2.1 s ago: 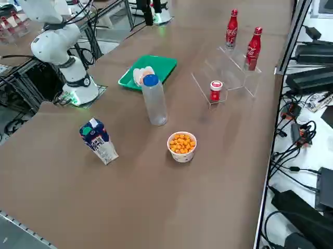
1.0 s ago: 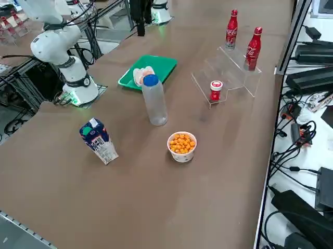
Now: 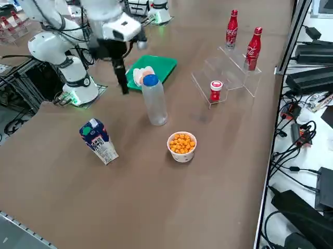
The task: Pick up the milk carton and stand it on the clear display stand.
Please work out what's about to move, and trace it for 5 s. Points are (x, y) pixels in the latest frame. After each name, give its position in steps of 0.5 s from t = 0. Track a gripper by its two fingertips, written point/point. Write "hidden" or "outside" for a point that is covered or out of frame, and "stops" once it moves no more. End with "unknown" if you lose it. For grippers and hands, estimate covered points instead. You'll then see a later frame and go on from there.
blue and white milk carton: (99, 141) (99, 141) (99, 141) (99, 141) (99, 141) (99, 141) (99, 141) (99, 141) (99, 141) (107, 131) (117, 118)
gripper: (126, 93)/(122, 78) (114, 109)/(108, 94) (107, 120)/(98, 107) (104, 125)/(92, 113) (100, 127)/(88, 116) (98, 130)/(86, 119) (99, 133)/(87, 122) (98, 138)/(86, 127) (99, 139)/(88, 129) (97, 138)/(91, 133) (98, 134)/(92, 128)

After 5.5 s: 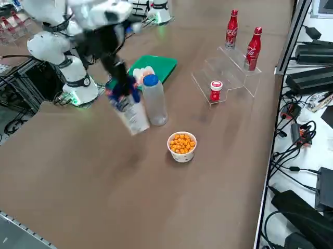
blue and white milk carton: (127, 105) (160, 80) (193, 55) (201, 53) (209, 52) (215, 51) (218, 53) (221, 55) (223, 57) stops
gripper: (125, 96)/(119, 90) (169, 64)/(163, 60) (194, 44)/(189, 40) (206, 39)/(202, 35) (212, 39)/(208, 35) (217, 42)/(214, 37) (222, 44)/(219, 39) (224, 47)/(220, 43) (227, 48)/(223, 44) (231, 46)/(223, 38) (235, 40)/(227, 33)

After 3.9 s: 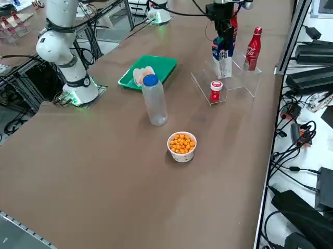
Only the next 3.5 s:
gripper: (226, 49)/(222, 44) (230, 47)/(223, 40) (234, 42)/(226, 35) (238, 37)/(229, 30) (235, 32)/(229, 24) (215, 33)/(213, 23) (184, 40)/(188, 27) (165, 37)/(173, 24)

